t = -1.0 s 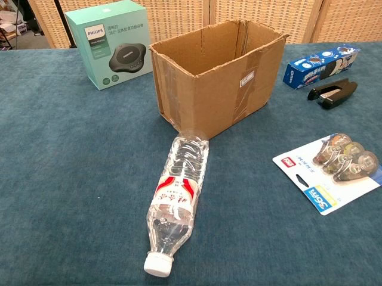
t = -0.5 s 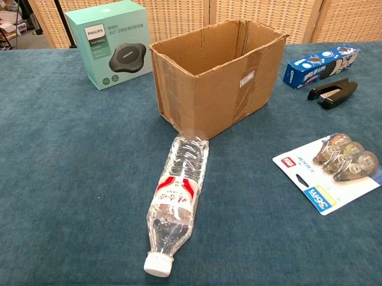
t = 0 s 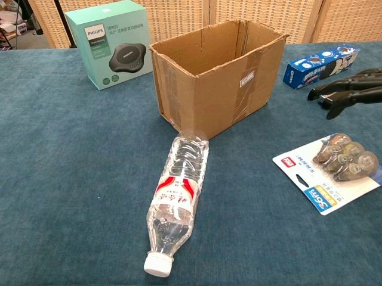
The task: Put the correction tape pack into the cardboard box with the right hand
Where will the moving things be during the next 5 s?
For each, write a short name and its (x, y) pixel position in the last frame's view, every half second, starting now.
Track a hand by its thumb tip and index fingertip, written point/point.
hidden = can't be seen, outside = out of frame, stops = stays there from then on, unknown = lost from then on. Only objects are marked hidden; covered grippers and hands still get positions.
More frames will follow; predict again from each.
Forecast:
correction tape pack: (332, 172) (332, 172) (332, 172) (333, 173) (380, 125) hidden hidden (217, 1) (219, 5) (206, 34) hidden
right robot hand: (381, 156)/(328, 118) (377, 170)/(312, 132) (378, 178)/(313, 139) (367, 179)/(318, 148) (381, 132)/(371, 101) outside outside outside (215, 6)/(215, 0) (220, 21)/(206, 0) (236, 0)/(224, 0)

